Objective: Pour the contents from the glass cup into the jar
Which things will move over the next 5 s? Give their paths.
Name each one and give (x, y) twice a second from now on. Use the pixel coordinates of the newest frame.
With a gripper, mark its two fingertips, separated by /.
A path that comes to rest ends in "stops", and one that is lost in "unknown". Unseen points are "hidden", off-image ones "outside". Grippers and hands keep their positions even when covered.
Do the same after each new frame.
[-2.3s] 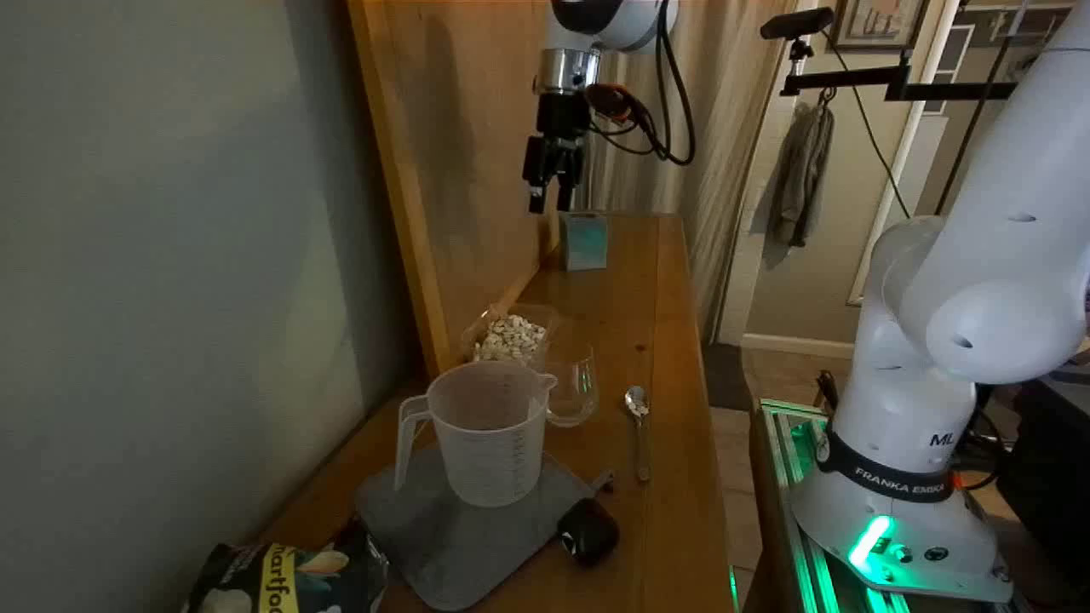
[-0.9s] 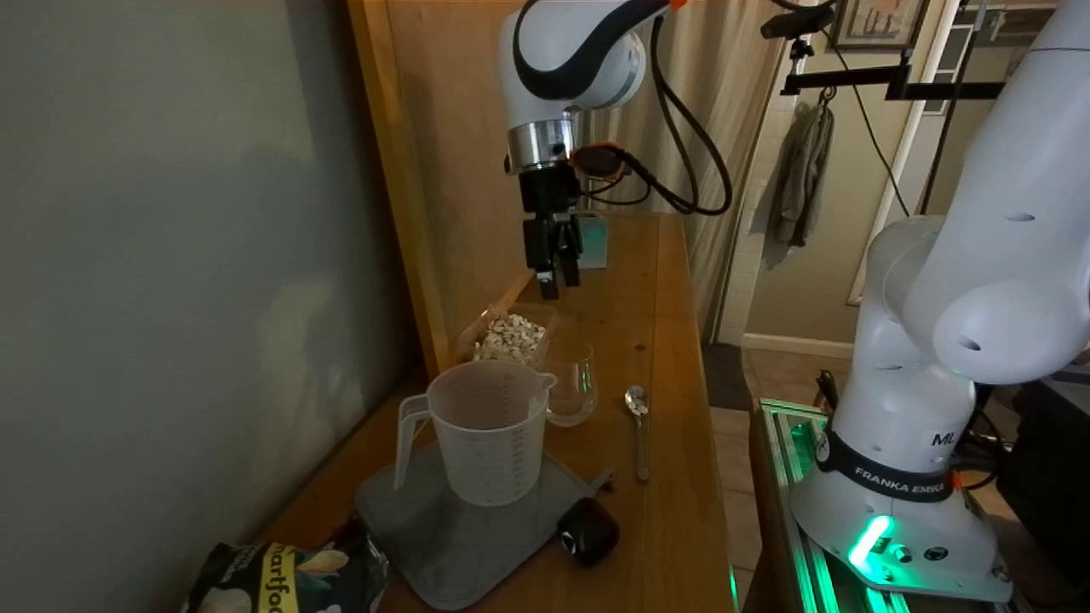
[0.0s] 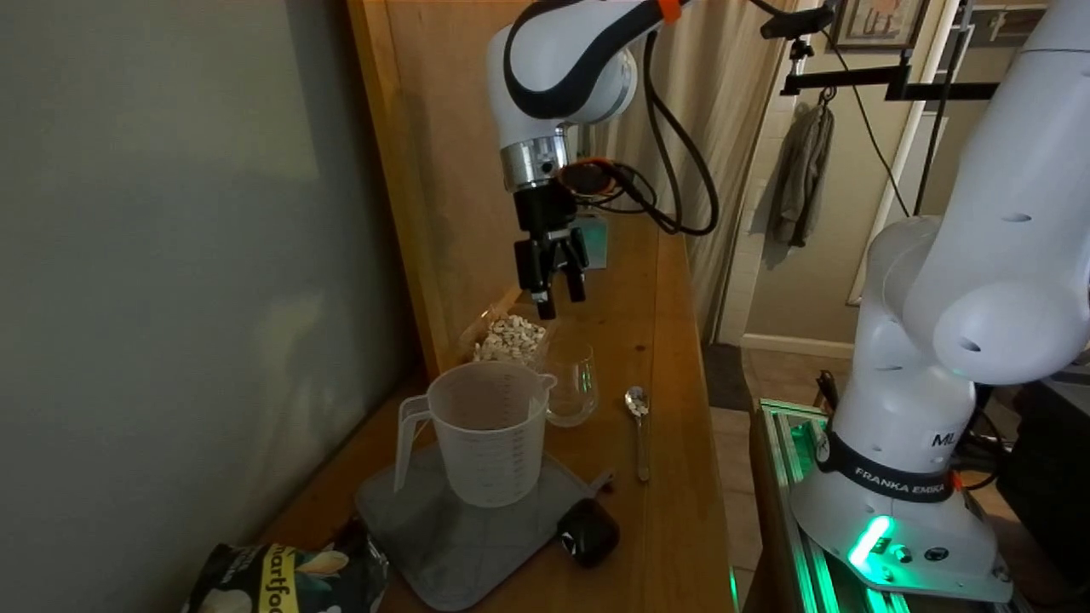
gripper: (578, 300)/(550, 317) (560, 313)/(529, 334) (553, 329)/(516, 349) (565, 337)/(522, 356) (572, 339)/(525, 357) (566, 348)/(536, 359) (568, 346)/(535, 358) (575, 343)/(531, 360) (566, 360)/(546, 368) (559, 365)/(556, 366) (568, 360)/(547, 369)

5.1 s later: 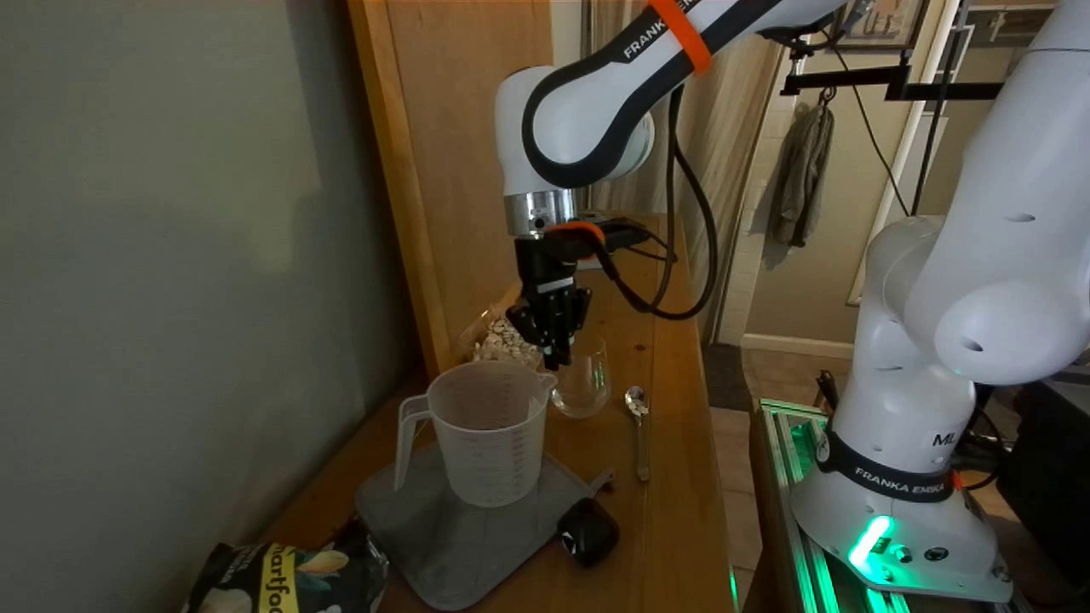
clear stemless glass cup: (577, 375) (576, 370) (573, 357) (563, 329) (545, 305) (532, 295) (521, 301) (496, 296) (472, 293) (457, 307) (444, 322)
gripper: (565, 361)/(551, 368) (561, 364)/(559, 365) (560, 358)/(558, 359) (553, 327)/(552, 328) (535, 298)/(534, 300) (529, 292)/(528, 294) (520, 300)/(519, 301) (502, 289)/(502, 290) (481, 283)/(482, 285) (477, 295)/(478, 296) (471, 300)/(473, 301)

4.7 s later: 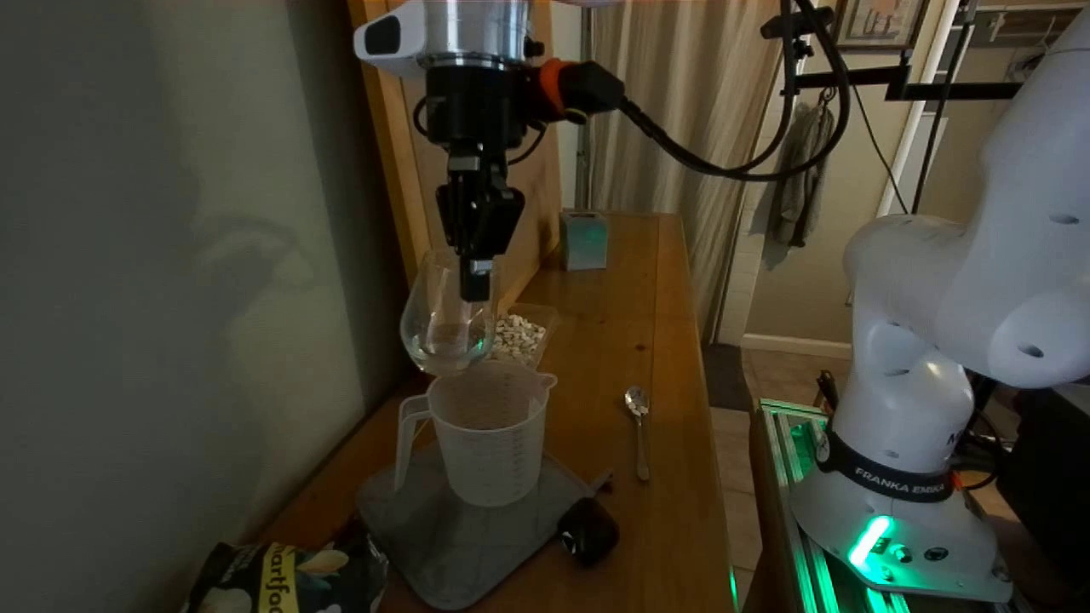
clear stemless glass cup: (450, 313) (443, 333) (450, 361) (446, 370) (448, 375) (451, 376) (456, 367) (456, 350) (456, 338) (458, 330) (453, 328)
gripper: (474, 296)/(476, 298) (471, 307)/(473, 308) (480, 330)/(482, 330) (479, 337)/(482, 336) (484, 340)/(487, 339) (486, 345)/(489, 344) (501, 333)/(505, 332) (501, 316)/(505, 314) (500, 307)/(503, 306) (504, 293)/(508, 291) (501, 295)/(505, 294)

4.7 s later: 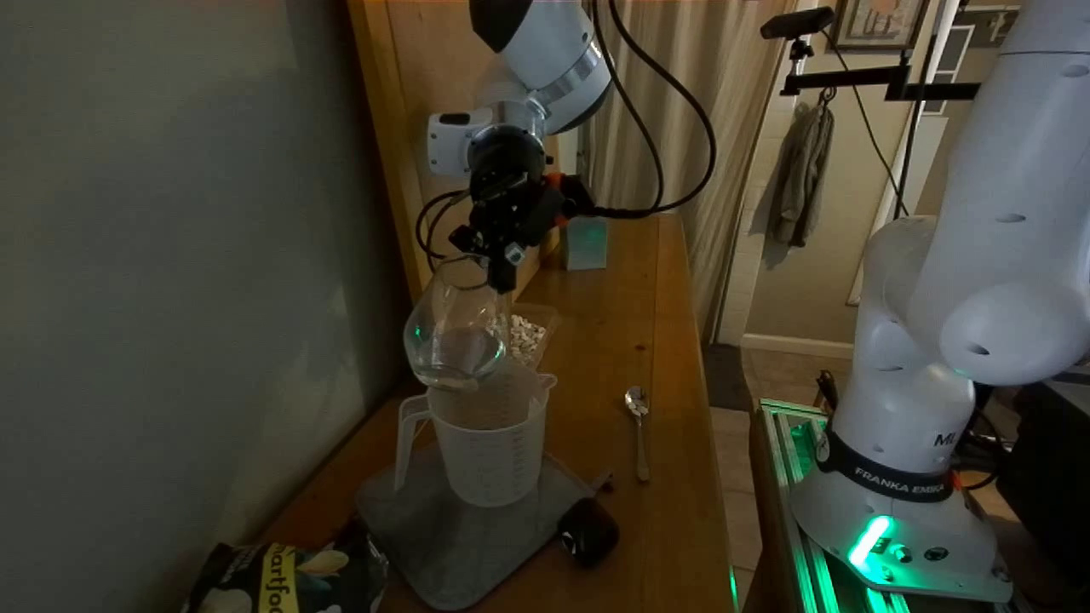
clear stemless glass cup: (458, 327) (451, 328) (448, 323) (446, 316) (445, 308) (446, 298) (451, 292) (450, 286) (448, 283) (445, 276) (445, 264)
gripper: (505, 292)/(508, 290) (499, 295)/(502, 293) (501, 286)/(505, 284) (499, 281)/(503, 279) (499, 280)/(503, 278) (503, 271)/(507, 269) (508, 268)/(512, 266) (509, 262)/(513, 260) (507, 261)/(511, 260) (504, 259)/(509, 257) (506, 247)/(510, 246)

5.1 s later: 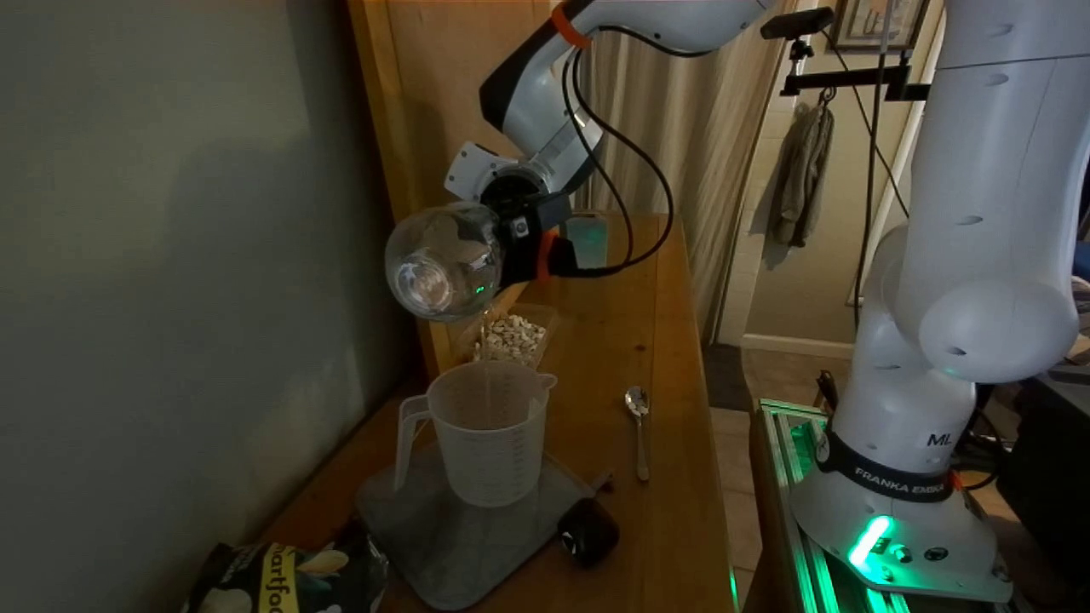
clear stemless glass cup: (445, 262) (446, 261) (448, 260) (452, 259) (454, 256) (458, 248) (454, 239) (453, 240) (443, 255) (428, 278) (398, 299)
gripper: (506, 246)/(511, 245) (507, 246)/(511, 245) (507, 247)/(512, 246) (513, 243)/(517, 242) (516, 241)/(521, 240) (523, 236)/(528, 235) (515, 230)/(520, 229) (515, 232)/(520, 232) (508, 243)/(512, 241) (490, 262)/(495, 261) (460, 276)/(464, 275)

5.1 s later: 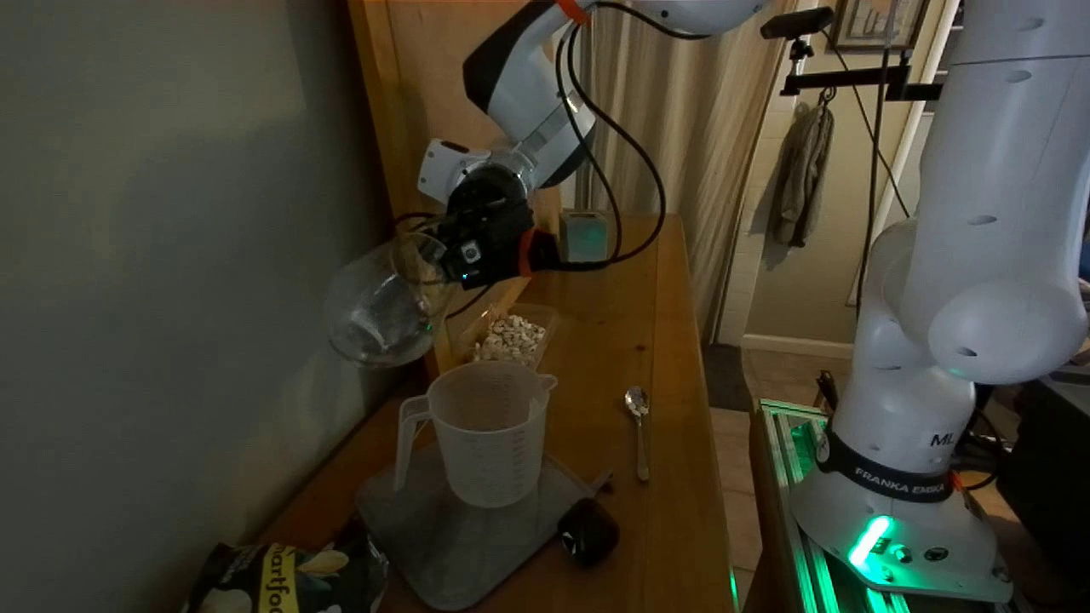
clear stemless glass cup: (393, 301) (393, 335) (392, 370) (408, 334) (424, 299) (450, 276) (482, 262) (519, 275) (557, 297) (568, 318) (570, 339)
gripper: (452, 280)/(456, 278) (424, 312)/(427, 311) (438, 332)/(441, 330) (445, 308)/(447, 307) (450, 267)/(451, 267) (453, 257)/(454, 257) (482, 241)/(483, 241) (528, 247)/(528, 247) (564, 279)/(564, 280) (568, 318)/(568, 319) (567, 333)/(567, 334)

